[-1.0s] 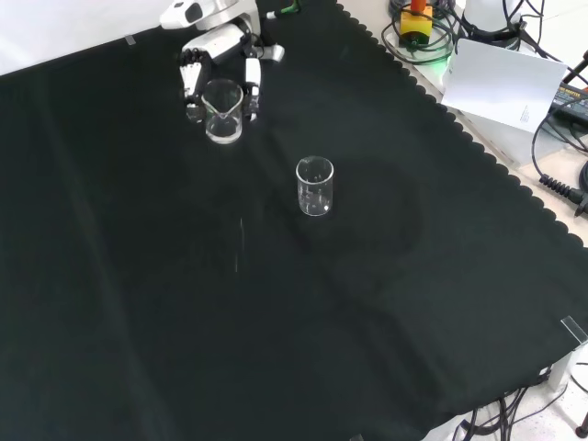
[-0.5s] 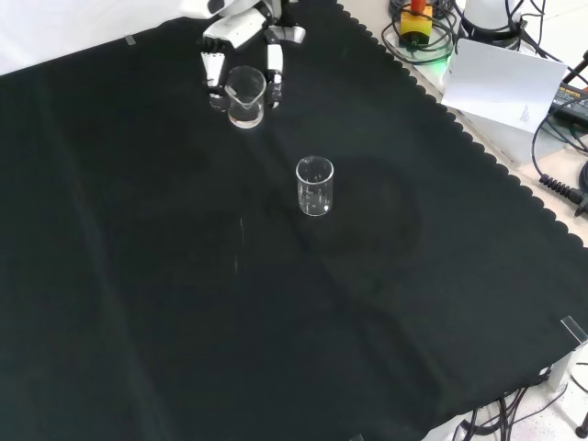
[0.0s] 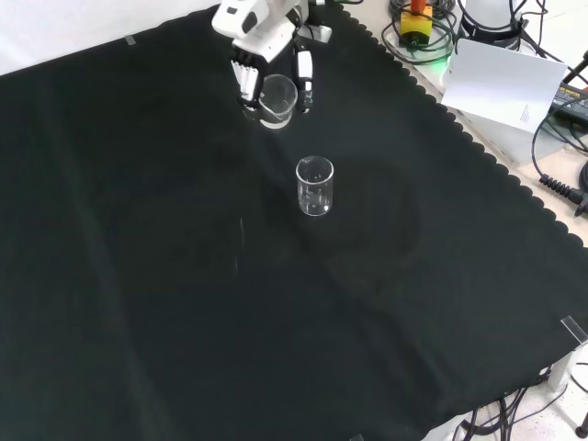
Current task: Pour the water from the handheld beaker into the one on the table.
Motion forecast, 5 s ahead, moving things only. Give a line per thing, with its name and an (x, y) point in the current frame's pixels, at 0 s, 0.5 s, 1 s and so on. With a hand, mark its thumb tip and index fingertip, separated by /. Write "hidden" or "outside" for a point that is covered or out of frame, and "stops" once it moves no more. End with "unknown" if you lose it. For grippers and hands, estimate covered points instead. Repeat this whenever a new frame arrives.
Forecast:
clear glass beaker: (276, 101) (296, 114) (304, 124) (307, 126) (311, 131) (312, 133) stops
white five-fingered robot hand: (304, 107)/(252, 108) (324, 121)/(272, 127) (332, 130)/(283, 140) (334, 129)/(286, 143) (338, 134)/(290, 150) (340, 136)/(292, 154) (339, 137)/(291, 156) (341, 138)/(293, 158) stops

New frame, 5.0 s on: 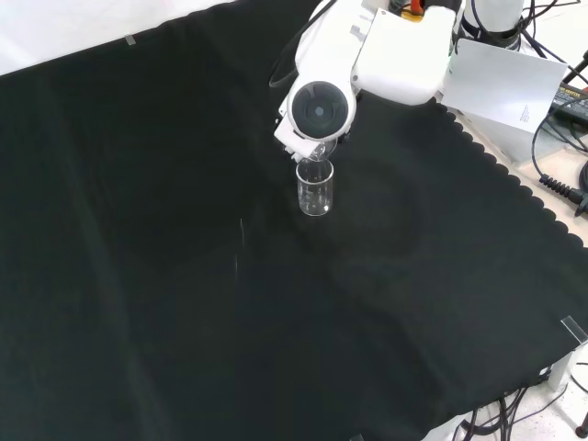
clear glass beaker: (316, 136) (315, 138) (316, 137) (318, 138) (317, 141) (317, 145) (316, 145) (317, 148) (317, 148) (317, 143) (319, 140)
white five-fingered robot hand: (342, 138)/(297, 161) (340, 139)/(297, 162) (341, 140)/(297, 162) (342, 141)/(299, 162) (342, 144)/(300, 165) (341, 147)/(300, 168) (340, 147)/(299, 168) (341, 150)/(300, 170) (341, 150)/(300, 170) (341, 145)/(300, 166) (344, 142)/(300, 164)

